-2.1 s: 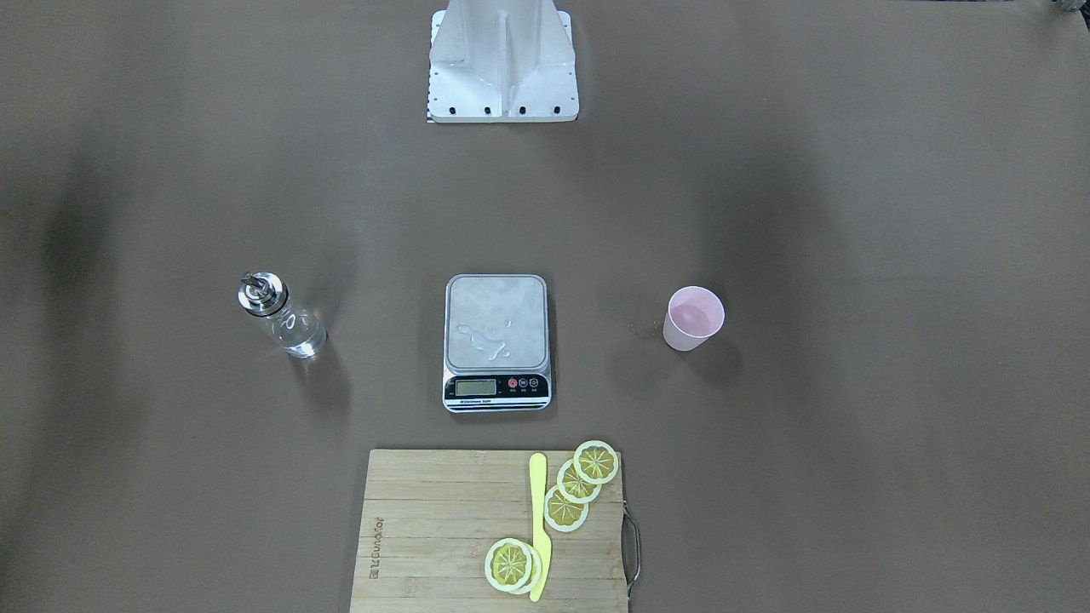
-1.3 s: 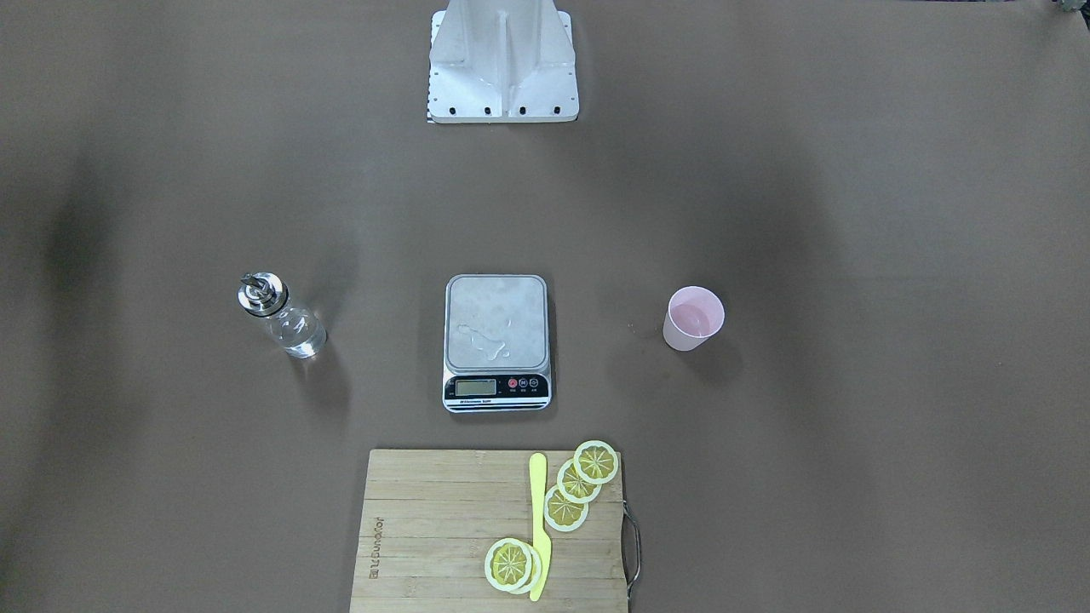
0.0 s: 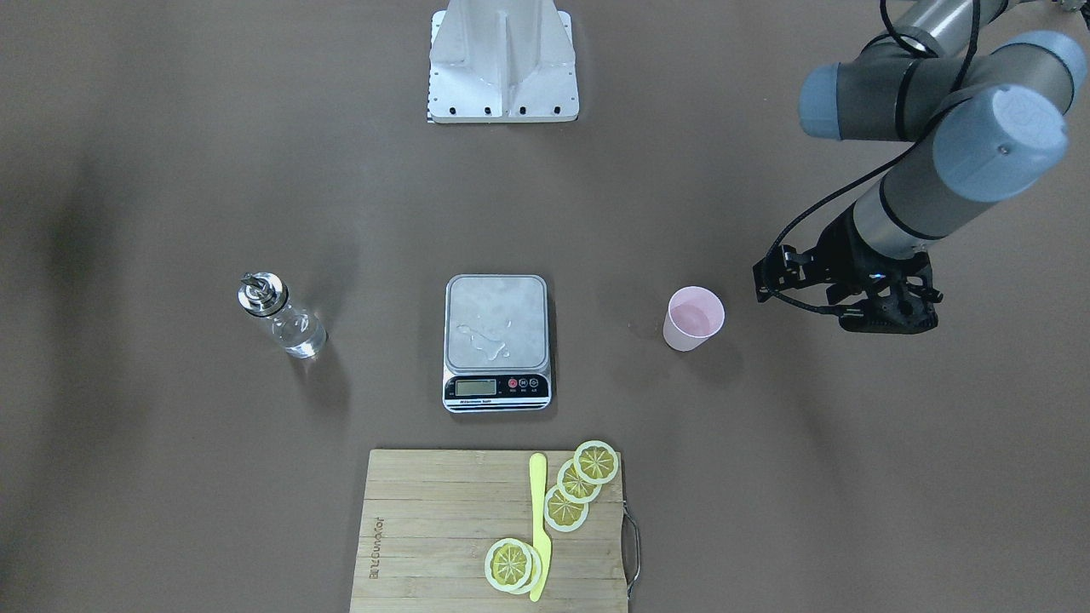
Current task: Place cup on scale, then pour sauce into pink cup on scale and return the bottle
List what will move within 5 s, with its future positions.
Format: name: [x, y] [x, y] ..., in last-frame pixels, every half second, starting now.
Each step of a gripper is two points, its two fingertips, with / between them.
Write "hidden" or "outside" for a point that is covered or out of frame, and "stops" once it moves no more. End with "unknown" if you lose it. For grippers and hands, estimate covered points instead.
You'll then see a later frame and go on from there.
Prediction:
pink plastic cup: [691, 318] [691, 318] [691, 318] [691, 318] [691, 318] [685, 319] [673, 320] [616, 306] [556, 292] [510, 287] [487, 287]
robot's left gripper: [826, 298]/[761, 294] [771, 312]/[714, 306] [736, 307]/[700, 303] [720, 306]/[696, 302] [721, 307]/[701, 304] [717, 310]/[707, 309] [704, 313]/[703, 313] [656, 309]/[655, 309] [575, 269]/[574, 269] [524, 255]/[523, 255] [515, 272]/[514, 272]
robot's right gripper: outside outside outside outside outside outside outside outside outside outside [7, 268]/outside

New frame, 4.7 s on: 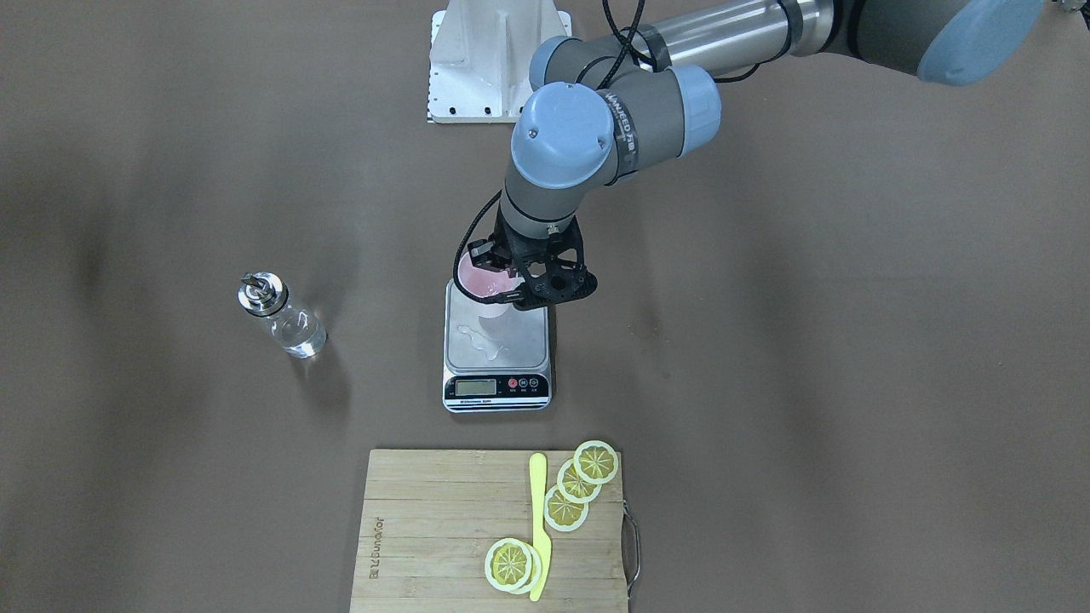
robot's left gripper: [517, 267]/[516, 267] [517, 274]/[516, 275] [518, 283]/[517, 284] [536, 289]/[497, 292] [609, 286]/[543, 291] [680, 295]/[610, 299] [729, 304]/[658, 308] [756, 311]/[684, 315] stops
robot's right gripper: outside [34, 263]/outside [68, 252]/outside [83, 248]/[6, 296] [100, 250]/[27, 303] [127, 266]/[58, 320] [170, 285]/[108, 338] [219, 277]/[160, 327] [243, 245]/[183, 288] [270, 248]/[206, 283] [285, 251]/[221, 282]

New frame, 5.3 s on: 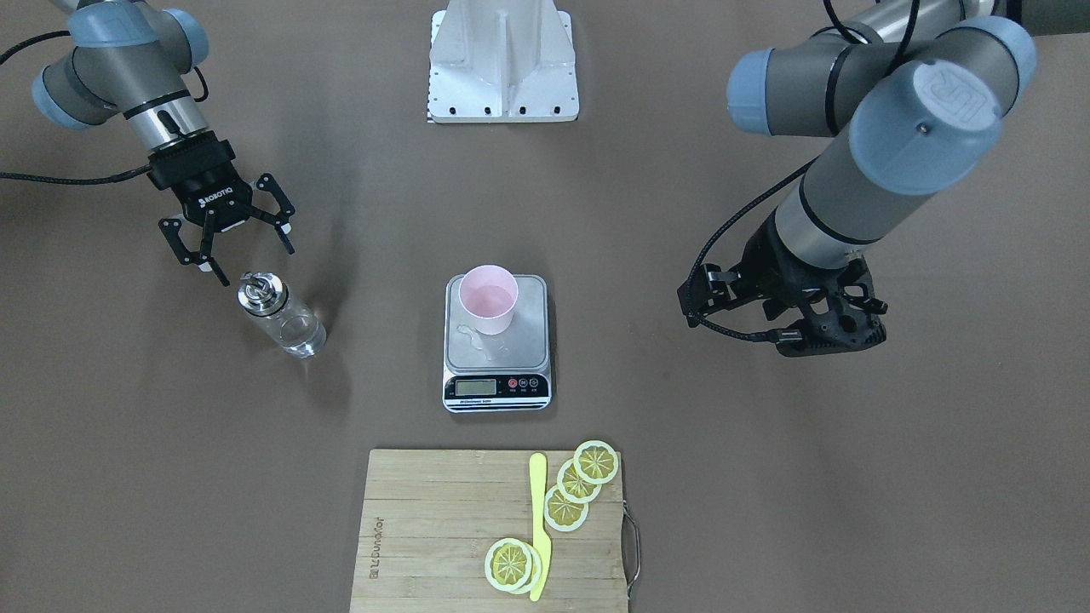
robot's left gripper: [764, 312]/[693, 317] [765, 312]/[694, 317] [764, 312]/[694, 317] [763, 312]/[693, 317] [763, 312]/[692, 317] [761, 312]/[691, 316] [761, 311]/[690, 316] [761, 312]/[690, 316] [761, 312]/[691, 316] [792, 309]/[720, 308] [914, 317]/[840, 307]
robot's right gripper: [291, 256]/[231, 285] [308, 270]/[251, 301] [305, 277]/[248, 307] [310, 292]/[254, 321] [309, 301]/[257, 328] [315, 310]/[265, 336] [310, 322]/[259, 347] [319, 332]/[272, 355] [319, 338]/[275, 361] [309, 340]/[259, 365] [311, 318]/[260, 336]

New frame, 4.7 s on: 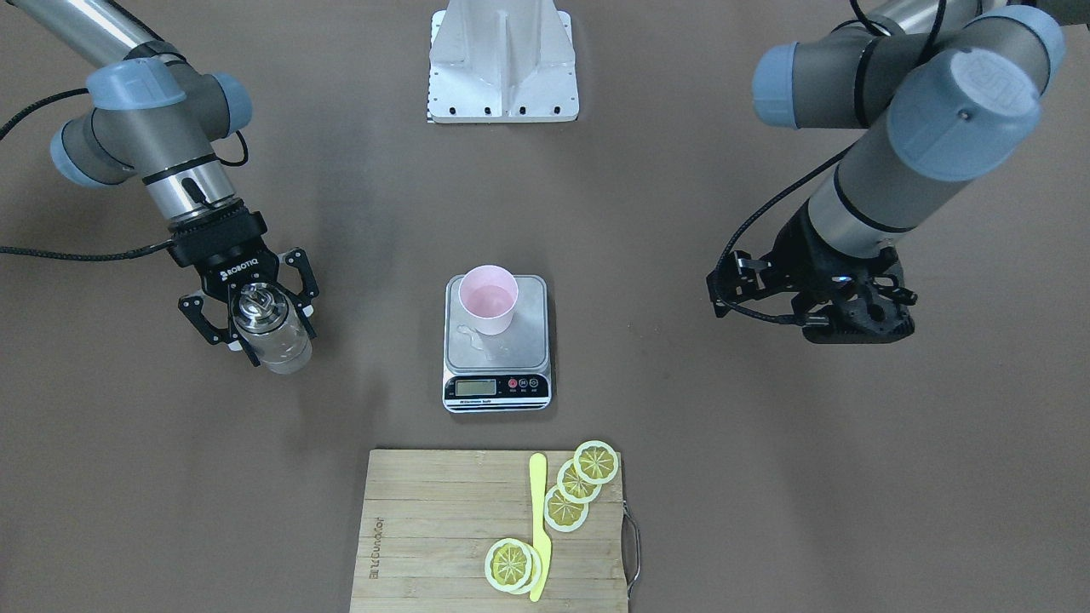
glass bottle with metal spout: [272, 329] [303, 302] [324, 295] [339, 302] [349, 312] [351, 314] [349, 310] [347, 305] stops
robot's left gripper: [845, 315]/[772, 310] [978, 315]/[903, 299] [1055, 307]/[980, 285] [1083, 300]/[1008, 278] [1085, 299]/[1011, 276] stops
robot's right gripper: [301, 328]/[249, 350] [324, 313]/[277, 328] [332, 305]/[295, 319] [340, 313]/[313, 326] [344, 330]/[324, 344] [345, 328]/[330, 342] [332, 322]/[321, 335] [324, 319]/[314, 331] [331, 317]/[321, 328] stops

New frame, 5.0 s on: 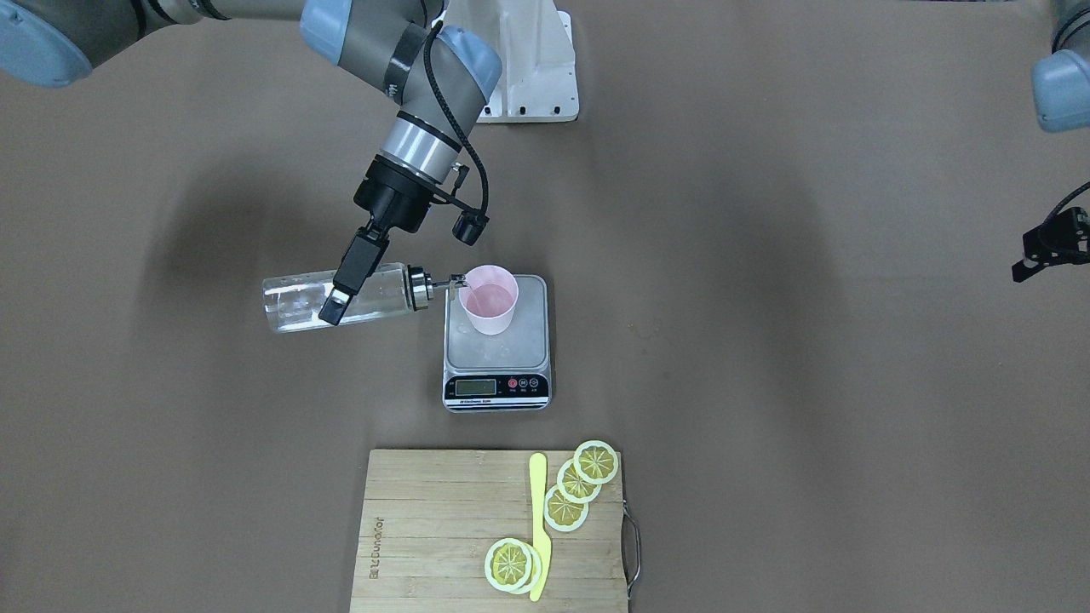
glass bottle with metal spout: [351, 298] [353, 289] [354, 280] [351, 264] [338, 261] [306, 281] [274, 301] [255, 314] [263, 312] stops
robot's left gripper: outside/[1018, 277] outside/[1017, 275] outside/[1017, 276] outside/[1019, 275] outside/[1018, 280] outside/[1020, 302] outside/[1020, 313] stops
robot's right gripper: [334, 312]/[326, 323] [332, 312]/[324, 323] [341, 296]/[328, 304] [364, 265]/[333, 270] [352, 284]/[300, 297] [319, 299]/[263, 315] [300, 316]/[249, 331] [289, 331]/[240, 344] [297, 328]/[250, 341] [307, 320]/[250, 336] [313, 311]/[247, 331]

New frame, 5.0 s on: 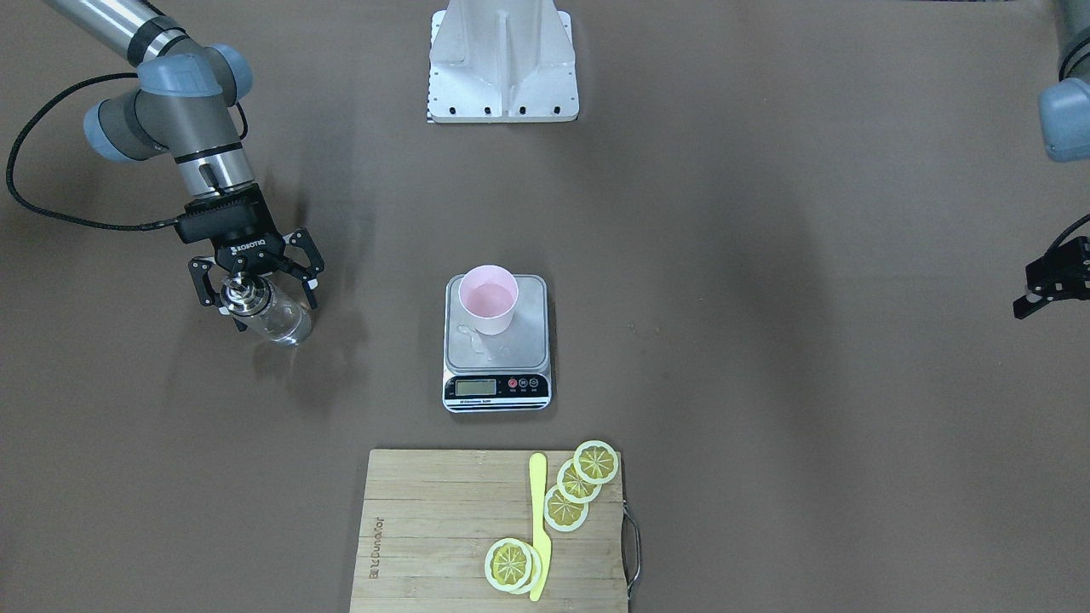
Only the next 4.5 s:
robot's left gripper: outside/[1019, 314] outside/[1018, 314] outside/[1018, 314] outside/[1018, 314] outside/[1018, 314] outside/[1023, 310] outside/[1084, 298] outside outside outside
robot's right gripper: [313, 310]/[247, 331] [308, 297]/[243, 317] [304, 269]/[239, 289] [282, 243]/[220, 263] [222, 245]/[157, 264] [106, 275]/[38, 293] outside outside outside outside

